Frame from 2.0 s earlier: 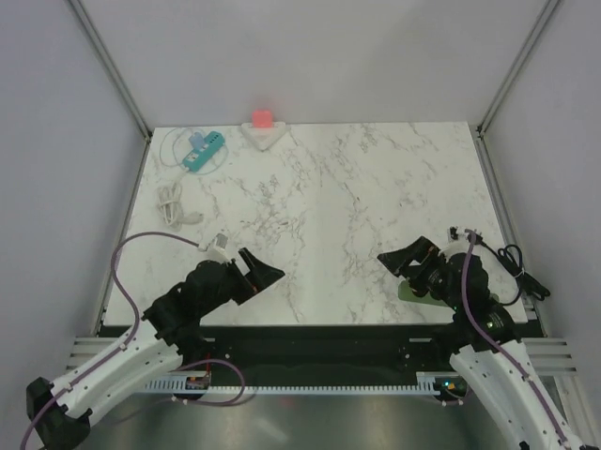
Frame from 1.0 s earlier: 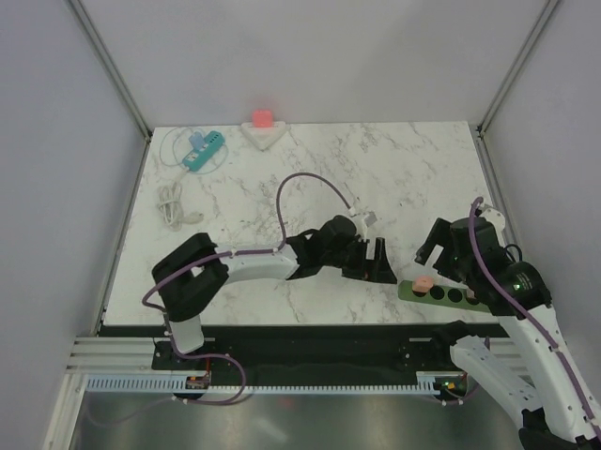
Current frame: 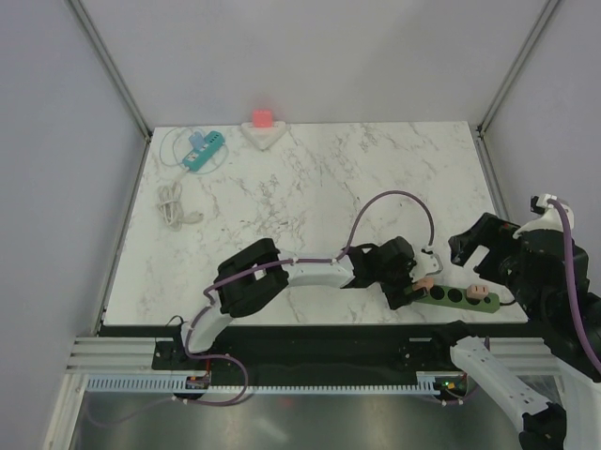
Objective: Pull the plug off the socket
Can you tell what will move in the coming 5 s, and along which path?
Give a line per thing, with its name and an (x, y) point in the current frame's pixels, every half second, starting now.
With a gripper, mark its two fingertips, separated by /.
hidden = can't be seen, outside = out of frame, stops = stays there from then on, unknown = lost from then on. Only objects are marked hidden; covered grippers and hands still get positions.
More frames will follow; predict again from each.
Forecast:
green power strip: (449, 296) (449, 296) (438, 290) (404, 280) (383, 275) (384, 275) stops
pink cube plug: (423, 284) (424, 284) hidden hidden hidden (361, 275) (362, 276) hidden hidden hidden hidden
pink cube plug: (477, 292) (477, 292) (465, 284) (430, 266) (409, 259) (409, 260) hidden hidden hidden hidden hidden
robot's left gripper: (400, 274)/(409, 303) (405, 281)/(408, 298) (392, 280)/(396, 296) (359, 281)/(368, 294) (340, 281)/(354, 297) (325, 276)/(343, 299) (354, 270)/(367, 291) (358, 270)/(367, 284) stops
robot's right gripper: (452, 237)/(490, 250) (451, 240)/(489, 253) (440, 250)/(477, 261) (423, 260)/(458, 271) (409, 265)/(443, 275) (397, 273)/(428, 281) (392, 268)/(415, 276) (392, 266)/(409, 274) (388, 272)/(396, 276) (383, 276)/(392, 281) (382, 277)/(390, 282)

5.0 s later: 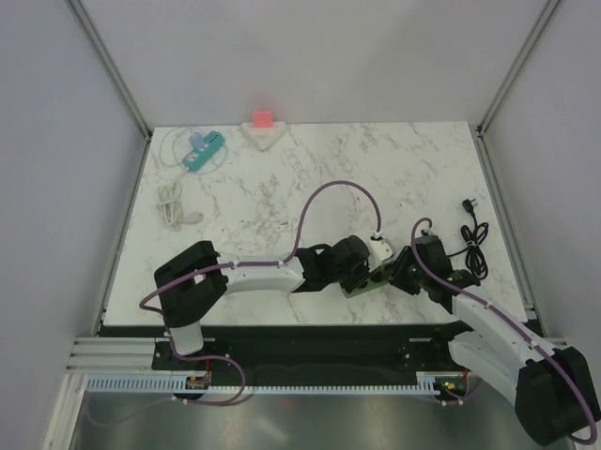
robot's left gripper: (360, 272)/(365, 280) (359, 273)/(364, 281) (355, 270)/(361, 278) (365, 266)/(371, 273) (366, 267)/(372, 275) (359, 275)/(364, 282) (365, 279)/(371, 287) (361, 273)/(367, 281) (354, 262)/(373, 287) (352, 261)/(370, 287) (357, 276)/(364, 287)
robot's right gripper: (382, 277)/(390, 282) (380, 275)/(390, 280) (376, 272)/(386, 277) (380, 267)/(397, 273) (385, 267)/(385, 267) (379, 272)/(379, 272) (378, 268)/(378, 268) (378, 262)/(379, 263) (377, 252)/(397, 263) (379, 260)/(404, 274) (376, 262)/(400, 278)

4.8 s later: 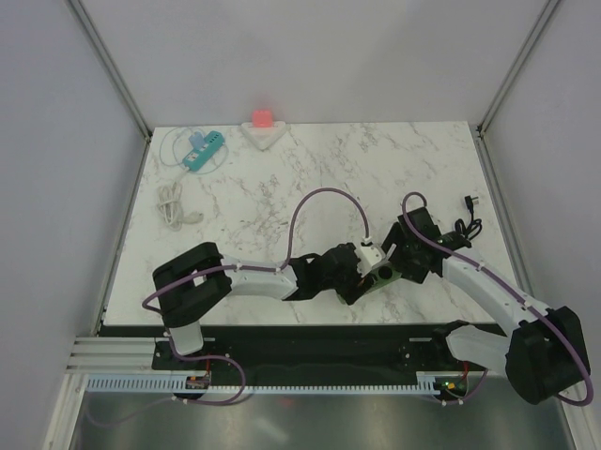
robot's left gripper: (352, 269)/(366, 290) (359, 277)/(364, 285) (359, 277)/(364, 285) (359, 277)/(364, 285) (359, 277)/(364, 285) (358, 275)/(363, 283) (358, 273)/(363, 281) (358, 273)/(363, 281) (354, 272)/(360, 280) (349, 271)/(355, 278) (352, 275)/(357, 283)
robot's right gripper: (377, 259)/(402, 275) (375, 266)/(397, 281) (375, 261)/(400, 274) (379, 269)/(381, 269) (377, 275)/(377, 275) (370, 268)/(370, 268) (375, 263)/(375, 263) (379, 275)/(379, 275) (377, 277)/(377, 277) (363, 264)/(363, 264) (366, 266)/(366, 266)

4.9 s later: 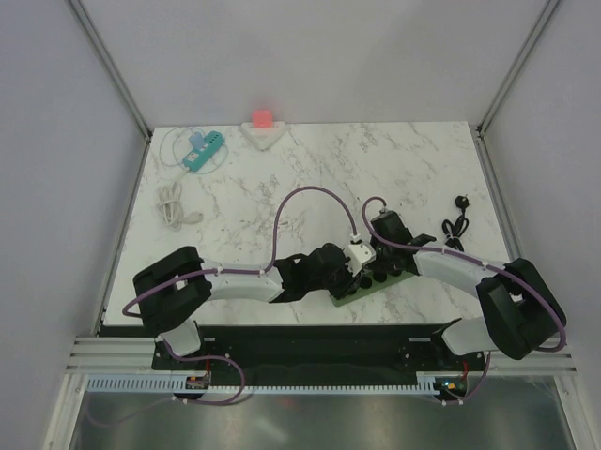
green power strip: (377, 279) (374, 273) (371, 270) (369, 270) stops
robot's left gripper: (352, 276)/(358, 283) (349, 267)/(355, 274) (348, 268)/(354, 276) (346, 269)/(352, 276) (359, 250)/(365, 257) (299, 223)/(307, 226) (270, 207)/(276, 204) (263, 209)/(275, 202) (235, 196)/(253, 185) (281, 204)/(299, 203) (350, 227)/(370, 241)
robot's right gripper: (364, 266)/(364, 266) (366, 258)/(368, 258) (366, 269)/(367, 269) (364, 270)/(365, 270) (362, 268)/(363, 268) (361, 266)/(363, 267) (361, 267)/(364, 268) (361, 268)/(364, 269) (360, 268)/(364, 268) (375, 248)/(379, 249) (425, 251)/(430, 253)

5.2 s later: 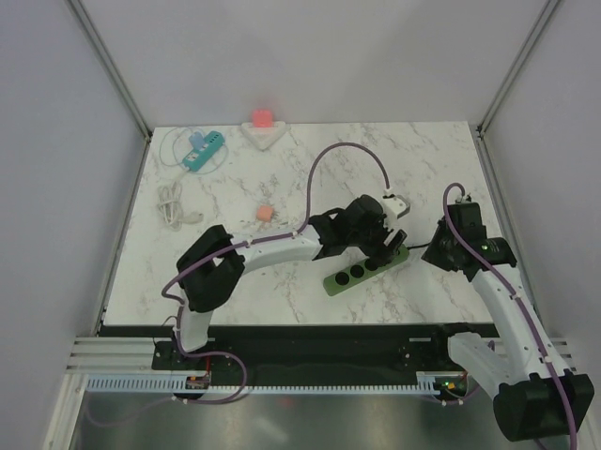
green power strip: (366, 269) (366, 269) (366, 269) (363, 271) (362, 271) (362, 272) (362, 274) (362, 275) (365, 280) (366, 282) (356, 274)
robot's left gripper: (377, 236)/(395, 256) (379, 243)/(390, 257) (382, 248)/(388, 254) (378, 249)/(384, 256) (378, 249)/(384, 256) (378, 250)/(384, 256) (381, 252)/(387, 259) (378, 250)/(384, 257) (376, 249)/(382, 255) (385, 259)/(391, 265) (373, 250)/(379, 257)
robot's right gripper: (423, 256)/(428, 259) (417, 258)/(422, 261) (409, 260)/(411, 261) (402, 254)/(403, 254) (399, 249)/(400, 250) (398, 251)/(399, 251) (397, 251)/(397, 251) (394, 250)/(395, 250) (391, 246)/(392, 247) (394, 255)/(394, 256) (400, 238)/(410, 242)

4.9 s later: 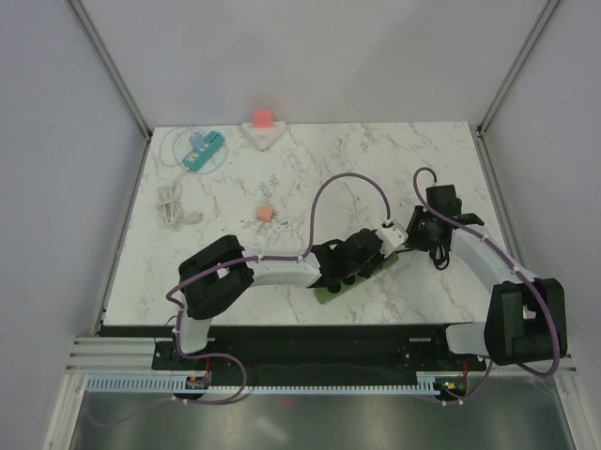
green power strip: (357, 276) (352, 264) (353, 265) (356, 268) (356, 273) (355, 277) (355, 280) stops
robot's left gripper: (375, 252)/(381, 259) (368, 238)/(374, 244) (369, 237)/(376, 242) (372, 241)/(378, 246) (374, 245)/(380, 250) (369, 250)/(375, 253) (367, 248)/(373, 252) (365, 248)/(371, 252) (363, 254)/(368, 261) (358, 250)/(364, 256) (361, 241)/(367, 246)
robot's right gripper: (401, 242)/(406, 244) (386, 251)/(407, 264) (387, 242)/(399, 257) (387, 242)/(395, 254) (390, 244)/(392, 248) (389, 248)/(394, 253) (386, 246)/(390, 251) (386, 247)/(390, 252) (382, 250)/(386, 255) (380, 250)/(383, 255) (387, 248)/(391, 253)

